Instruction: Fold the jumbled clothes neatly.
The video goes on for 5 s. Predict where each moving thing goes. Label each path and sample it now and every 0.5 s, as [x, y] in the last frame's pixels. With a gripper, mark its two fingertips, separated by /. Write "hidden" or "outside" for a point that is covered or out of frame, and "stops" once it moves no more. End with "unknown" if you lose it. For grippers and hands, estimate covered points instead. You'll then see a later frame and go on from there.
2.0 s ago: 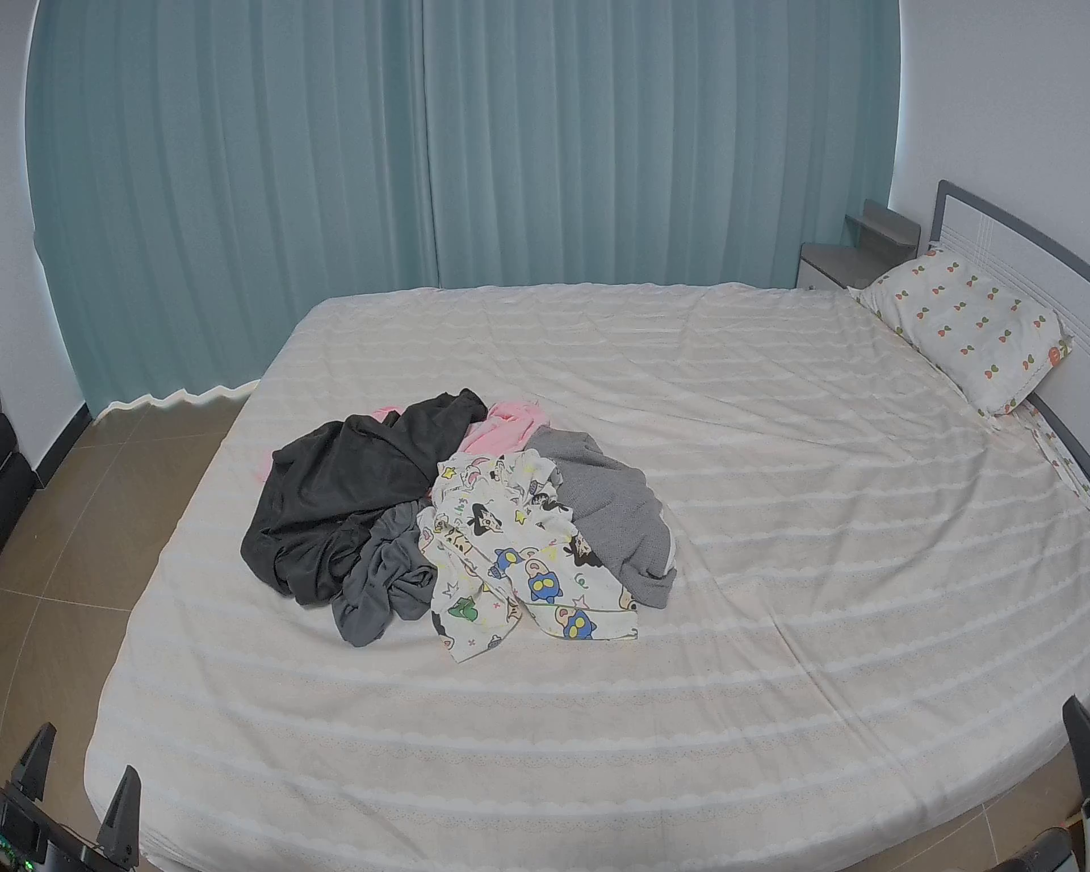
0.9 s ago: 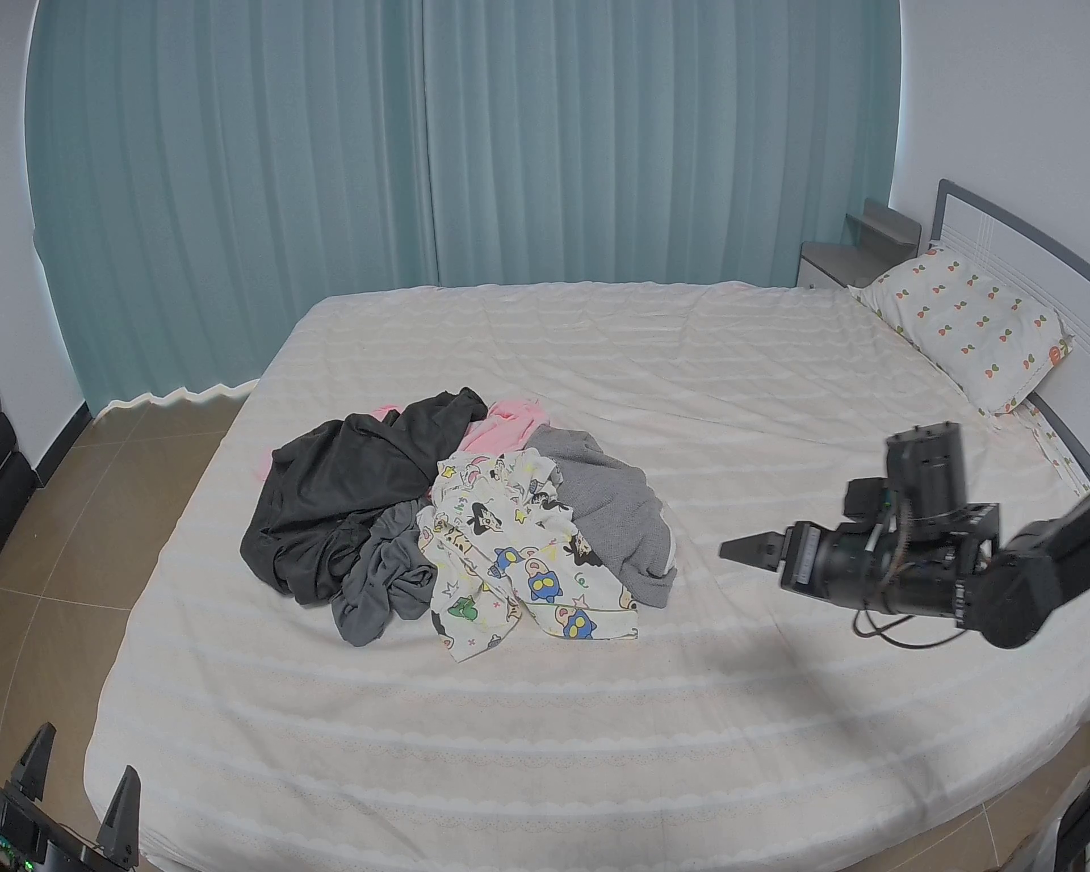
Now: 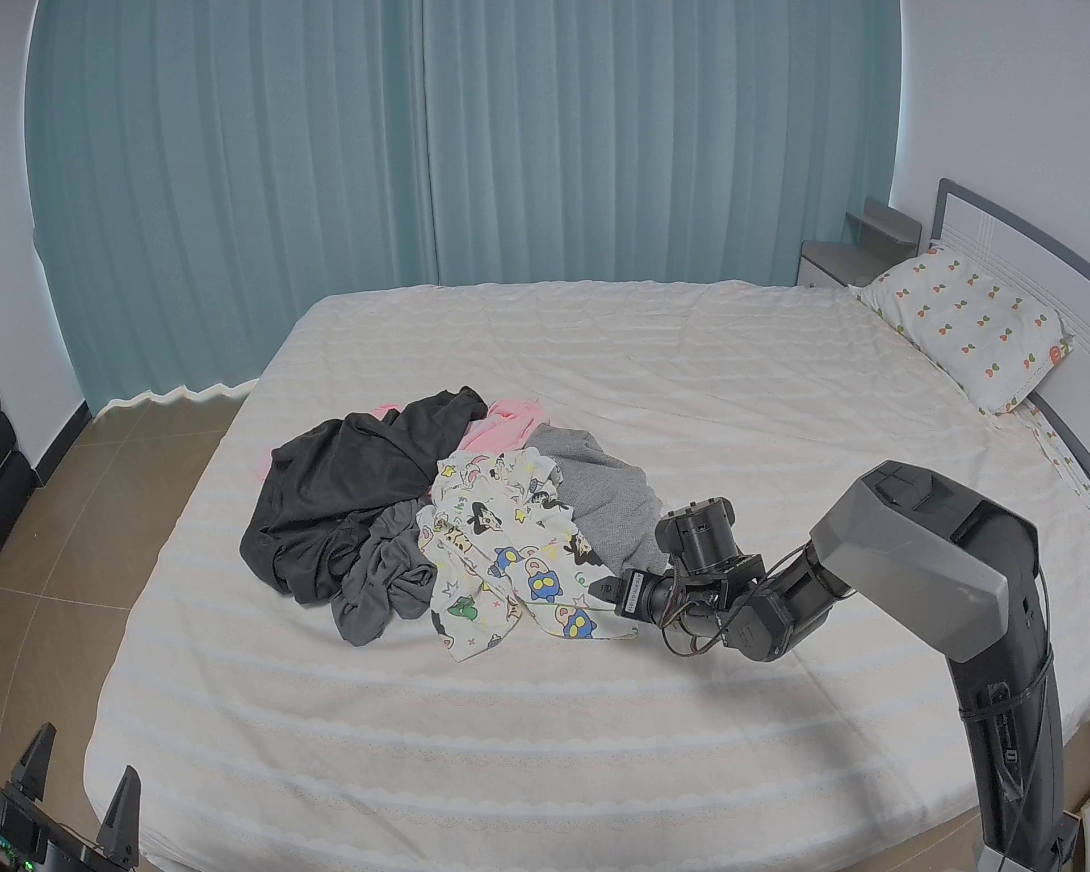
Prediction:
white cartoon-print pajama shirt: [514, 552] [514, 552] [514, 552] [514, 552] [514, 552] [514, 552] [512, 552] [512, 555] [524, 572] [538, 592] [538, 595]
robot's right gripper: [595, 589]/[662, 607] [564, 601]/[632, 616] [581, 616]/[602, 618] [603, 627]/[607, 627] [589, 604]/[659, 615] [570, 597]/[639, 607] [582, 615]/[604, 617] [607, 635]/[611, 635] [649, 681]/[653, 681] [688, 739]/[695, 738] [619, 702]/[695, 694]

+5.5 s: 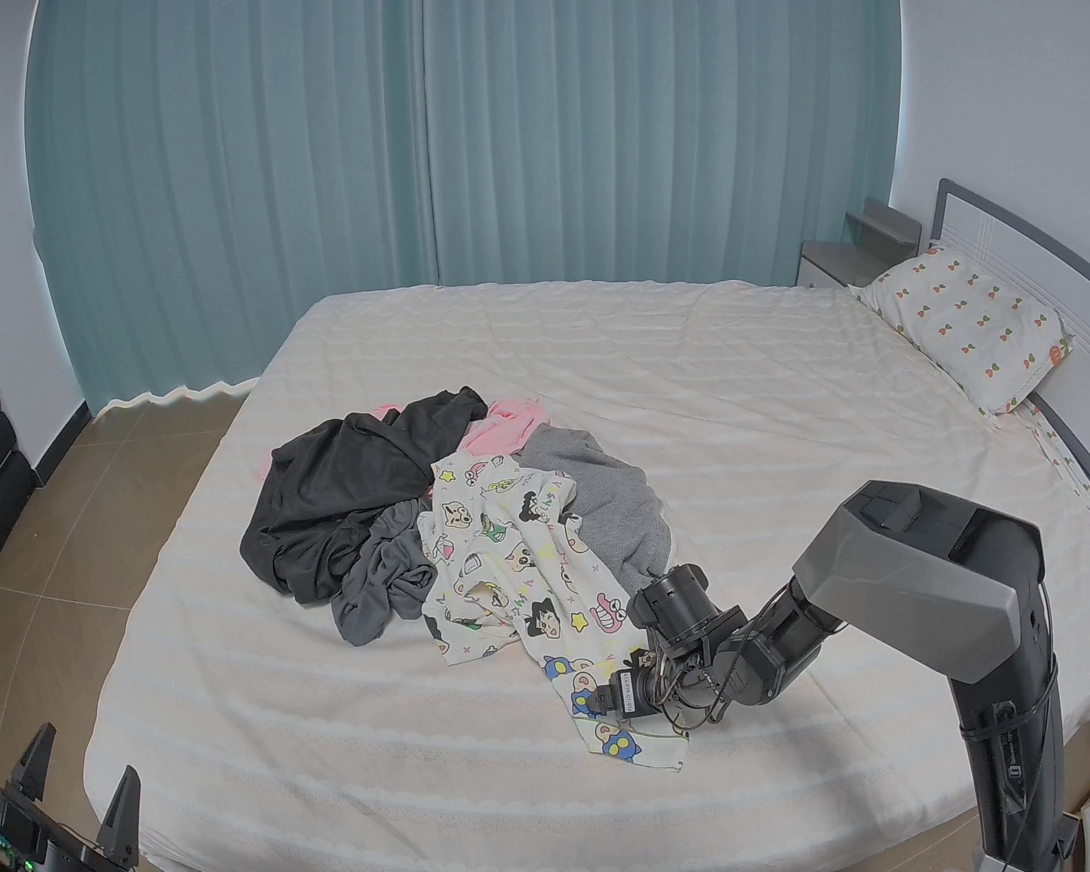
white cartoon-print pajama shirt: [538, 598] [538, 596] [533, 582] [547, 564] [561, 546] [571, 525] [565, 491] [571, 484] [577, 491] [565, 492] [567, 492]
robot's left gripper: [54, 727]/[130, 768] [54, 727]/[131, 768] [53, 726]/[131, 769] [35, 710]/[113, 756] [45, 588]/[116, 668] [308, 619]/[381, 707] [423, 667]/[503, 743] [442, 655]/[524, 714] [473, 672]/[541, 726] [497, 692]/[560, 744] [539, 719]/[549, 726]
robot's right gripper: [596, 702]/[667, 693] [617, 693]/[621, 693] [630, 662]/[633, 661] [650, 556]/[653, 555] [626, 409]/[629, 409] [594, 285]/[598, 287] [578, 242]/[583, 245] [586, 237]/[590, 239] [588, 246]/[592, 249] stops

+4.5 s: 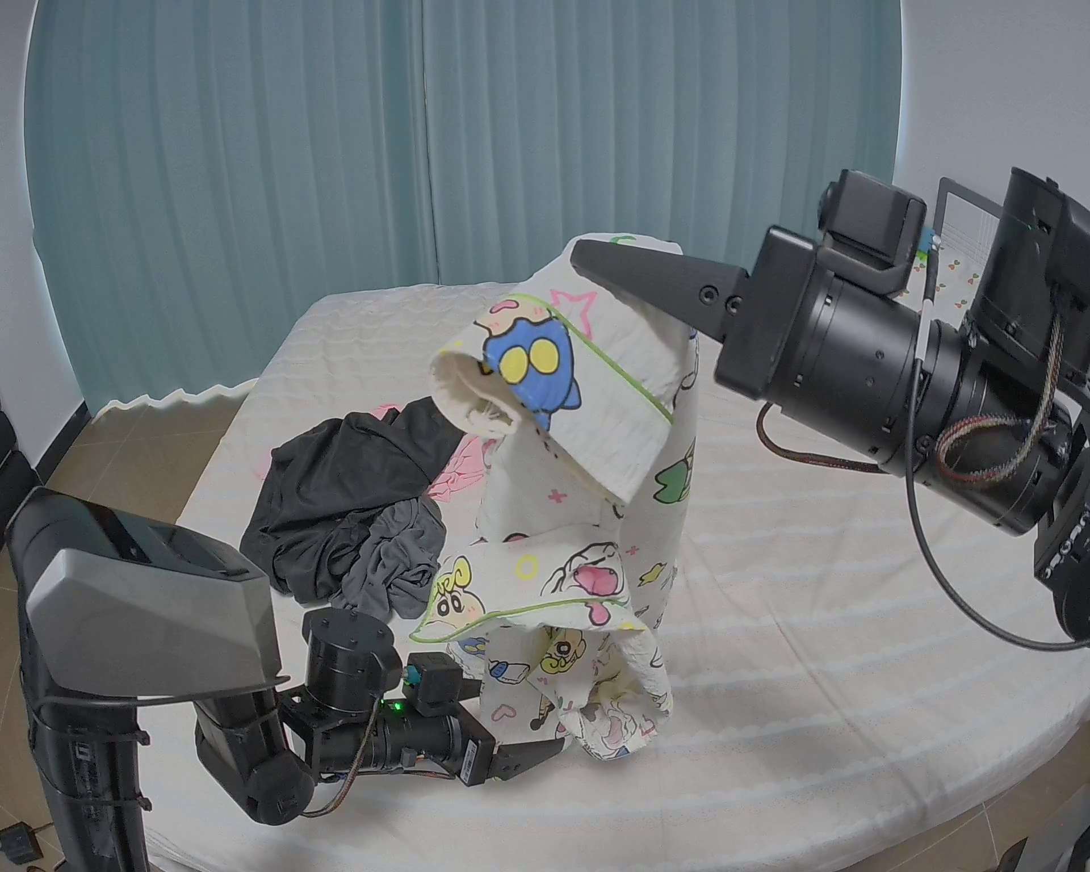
white cartoon-print pajama shirt: [565, 492] [567, 492] [627, 545] [644, 554] [576, 472] [575, 459] [574, 446] [584, 456] [594, 465] [594, 445] [584, 442]
robot's left gripper: [497, 692]/[560, 744] [539, 719]/[549, 726] [470, 719]/[473, 721] [339, 534]/[343, 534] [242, 315]/[246, 313] [266, 280]/[270, 277] [325, 260]/[329, 257] [367, 290]/[371, 287] [378, 320]/[381, 318] [387, 317]/[390, 314] [396, 297]/[399, 293]
robot's right gripper: [578, 246]/[582, 249] [584, 249]/[588, 251] [715, 305]/[718, 307] [839, 369]/[841, 370] [872, 252]/[874, 255] [805, 220]/[808, 223] [758, 184]/[761, 188] [727, 202]/[729, 206] [727, 207]/[729, 211] [705, 193]/[707, 197] [699, 196]/[700, 200]

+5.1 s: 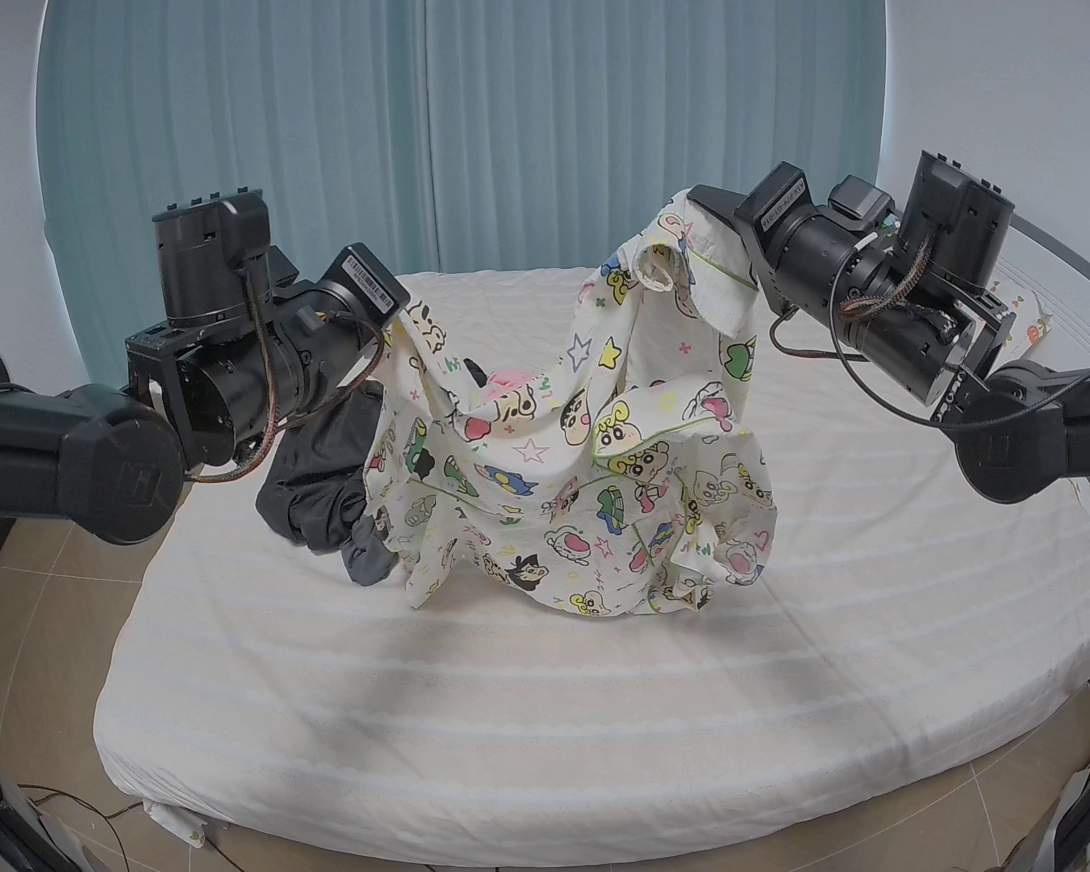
white cartoon-print pajama shirt: [582, 441] [586, 443] [606, 440] [626, 435] [642, 433] [640, 436] [640, 434] [639, 431] [635, 473] [619, 528] [613, 528]
robot's left gripper: [403, 300]/[406, 297] [420, 296]/[423, 292] [431, 273]/[435, 269] [446, 264]/[450, 260] [458, 268]/[461, 264] [454, 277]/[457, 273] [450, 284]/[453, 281] [434, 276]/[438, 272] [432, 331]/[436, 327] [422, 366]/[425, 362] [422, 371]/[425, 368]
robot's right gripper: [701, 192]/[704, 196] [718, 180]/[720, 184] [747, 167]/[749, 171] [763, 147]/[765, 152] [779, 143]/[780, 147] [776, 154]/[777, 158] [778, 150]/[779, 155] [788, 125]/[789, 130] [789, 170]/[790, 175] [779, 255]/[780, 259] [773, 284]/[775, 287]

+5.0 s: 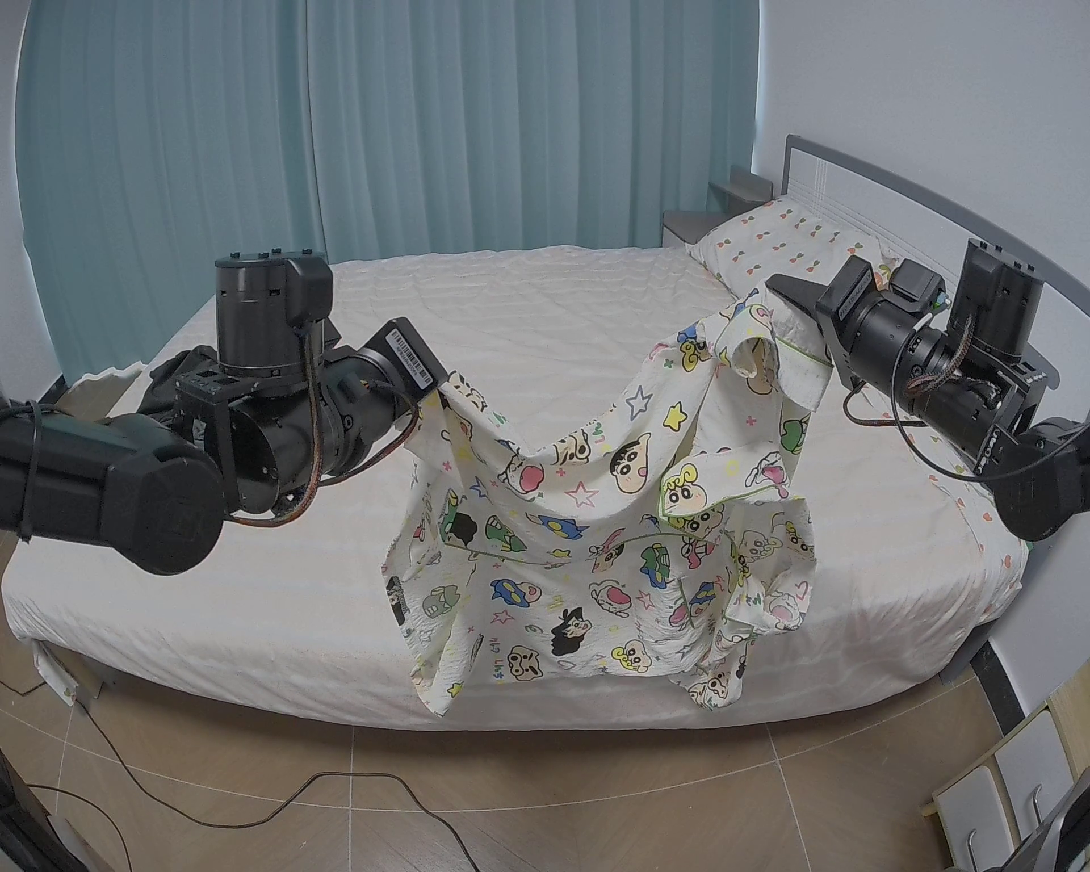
white cartoon-print pajama shirt: [613, 528] [611, 552] [605, 580] [597, 606] [596, 618] [594, 631] [593, 652] [593, 664] [597, 667] [601, 671] [605, 673]
robot's left gripper: [421, 372]/[425, 368] [420, 371]/[423, 368] [416, 379]/[419, 377] [432, 408]/[435, 407] [427, 444]/[430, 443] [428, 467]/[431, 465] [428, 493]/[431, 492] [414, 499]/[446, 487] [392, 538]/[453, 512] [397, 456]/[455, 412] [393, 473]/[455, 428]
robot's right gripper: [773, 285]/[775, 288] [777, 288]/[778, 292] [781, 334]/[783, 337] [777, 397]/[779, 399] [773, 420]/[775, 422] [764, 433]/[766, 435] [759, 449]/[761, 451] [756, 458]/[769, 468] [758, 460]/[798, 500] [788, 460]/[828, 502] [789, 471]/[830, 515]

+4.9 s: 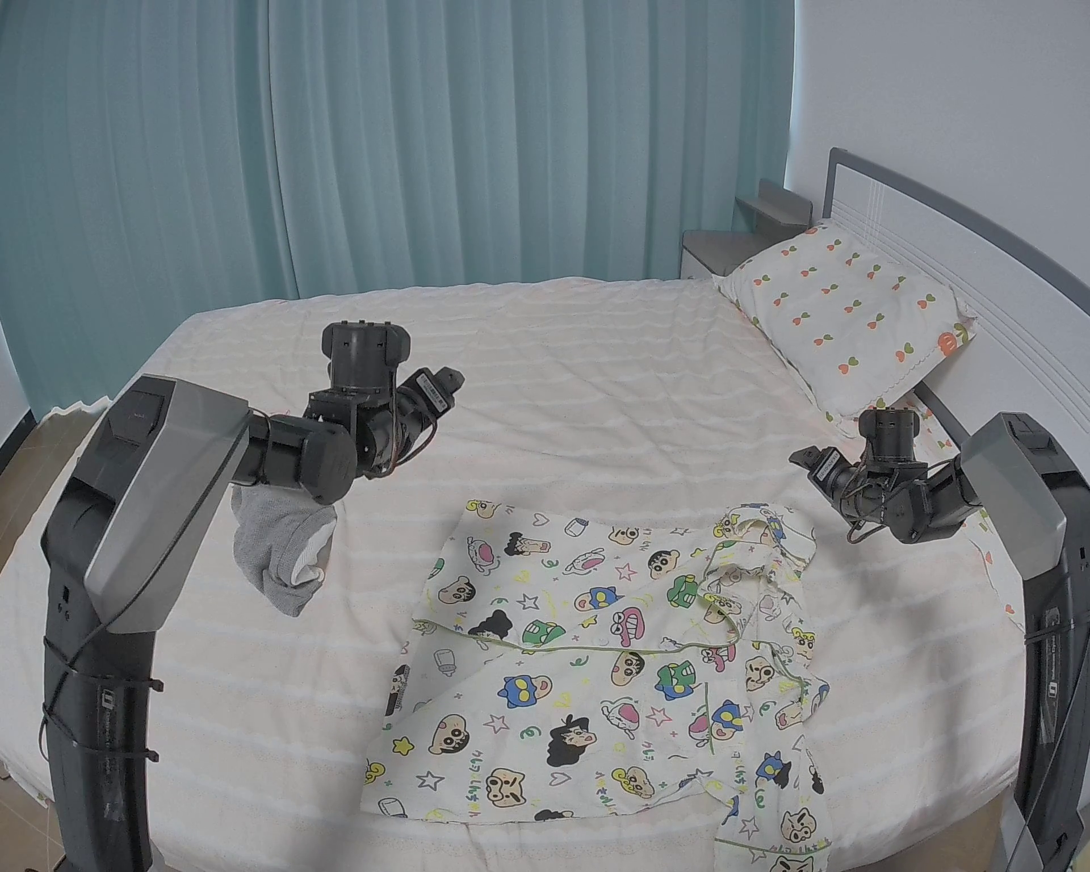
robot's left gripper: [396, 440]/[456, 392] [388, 569]/[452, 527] [378, 686]/[434, 636] [374, 703]/[423, 652] [372, 725]/[423, 678] stops
robot's right gripper: [793, 461]/[833, 505] [782, 525]/[826, 564] [735, 565]/[785, 593] [698, 562]/[757, 583] [701, 542]/[761, 561] [751, 522]/[804, 549] [771, 539]/[821, 572] [792, 604]/[843, 617] [782, 608]/[803, 614] [829, 618]/[831, 619] [877, 627]/[879, 627]

